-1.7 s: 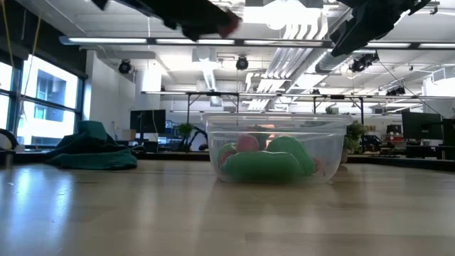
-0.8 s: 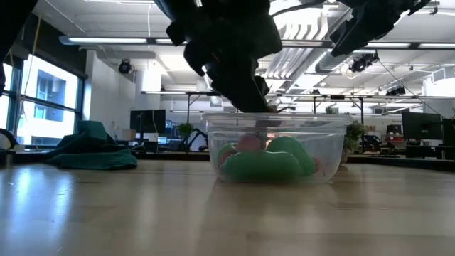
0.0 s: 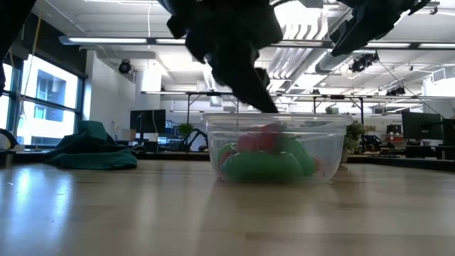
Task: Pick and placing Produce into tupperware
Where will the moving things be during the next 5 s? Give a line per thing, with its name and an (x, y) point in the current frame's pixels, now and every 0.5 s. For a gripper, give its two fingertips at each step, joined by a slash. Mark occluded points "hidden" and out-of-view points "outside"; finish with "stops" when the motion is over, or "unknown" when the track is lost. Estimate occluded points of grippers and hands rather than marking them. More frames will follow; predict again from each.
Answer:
robot's left gripper: (277, 114)/(271, 107) (275, 79)/(270, 72) (246, 86)/(237, 78) (223, 82)/(213, 76) (232, 118)/(223, 116) (225, 144)/(214, 144) (229, 145)/(221, 143) (223, 147)/(216, 144) (224, 159)/(219, 154) (232, 149)/(227, 147) (227, 153)/(219, 153)

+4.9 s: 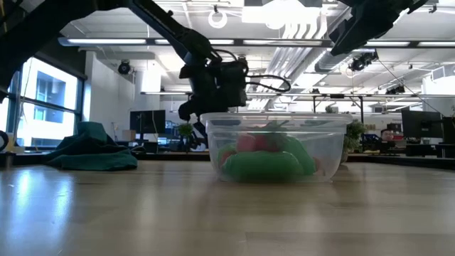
robot's left gripper: (228, 151)/(221, 150) (230, 153)/(220, 154) (231, 153)/(220, 154) (232, 153)/(221, 154) (228, 162)/(217, 163) (225, 164)/(214, 164) (223, 164)/(214, 165) (218, 164)/(214, 164) (220, 153)/(216, 153) (234, 98)/(230, 98) (237, 91)/(231, 91)

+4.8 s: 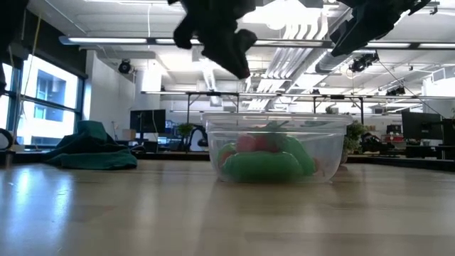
red strawberry: (270, 139) (259, 141) (248, 142) (237, 144) stops
clear plastic container: (277, 147) (271, 146) (265, 146) (259, 145) (259, 145) (259, 145) (259, 145) (259, 145) (263, 145) (268, 144) (269, 145)
dark red cherry: (243, 73) (232, 89) (221, 105) (210, 122) (208, 134) (205, 146) (205, 146) (205, 146) (206, 147) (206, 149) (203, 152)
green cucumber: (261, 166) (254, 167) (247, 168) (240, 169) (240, 169) (240, 169) (240, 169) (240, 169) (243, 168) (249, 168) (250, 169)
green pear: (290, 156) (286, 156) (282, 156) (277, 156) (277, 156) (277, 156) (277, 156) (277, 156) (280, 155) (285, 155) (286, 156)
pink round fruit: (247, 146) (232, 146) (216, 146) (200, 146) (200, 146) (199, 146) (199, 146) (199, 146) (201, 146) (205, 146) (206, 146)
robot's left gripper: (246, 77)/(242, 77) (230, 95)/(222, 94) (237, 121)/(229, 121) (222, 128)/(212, 127) (226, 129)/(211, 128) (242, 98)/(226, 96) (237, 91)/(230, 89) (238, 140)/(233, 141) (239, 154)/(236, 155) (243, 157)/(240, 158) (231, 154)/(230, 153)

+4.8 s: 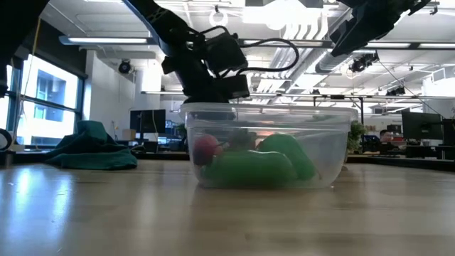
clear plastic container: (269, 145) (269, 145) (269, 145) (269, 145) (281, 145) stops
dark red cherry: (203, 152) (203, 152) (203, 152) (203, 152) (226, 157) (231, 159) stops
dark red cherry: hidden hidden hidden hidden hidden hidden hidden hidden (247, 78) (260, 113) (266, 128)
green cucumber: (250, 169) (250, 169) (250, 169) (250, 169) (268, 169) (273, 169) stops
green pear: (286, 156) (286, 156) (286, 156) (286, 156) (302, 156) (306, 156) stops
pink round fruit: (206, 146) (206, 146) (206, 146) (206, 146) (224, 150) (229, 151) stops
robot's left gripper: (237, 152)/(235, 152) (232, 154)/(231, 153) (229, 160)/(228, 161) (227, 161)/(226, 162) (232, 168)/(230, 169) (231, 168)/(230, 169) (230, 167)/(229, 168) (231, 112)/(231, 112) (260, 58)/(257, 56) (264, 122)/(257, 121) (269, 121)/(261, 121)

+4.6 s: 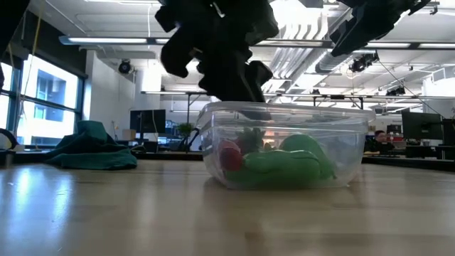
dark red cherry: (263, 120) (267, 130) (271, 139) (272, 143) stops
robot's left gripper: (268, 121)/(261, 120) (272, 120)/(263, 119) (275, 118)/(261, 116) (280, 77)/(267, 71) (230, 15)/(229, 15) outside outside outside (115, 22)/(115, 22) (118, 58)/(118, 58) (118, 57)/(118, 57)

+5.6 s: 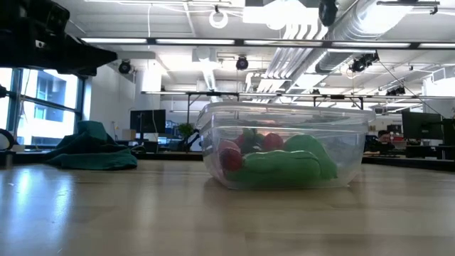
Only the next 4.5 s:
robot's right gripper: outside outside outside outside (349, 39)/(348, 41) (347, 83)/(346, 84) stops

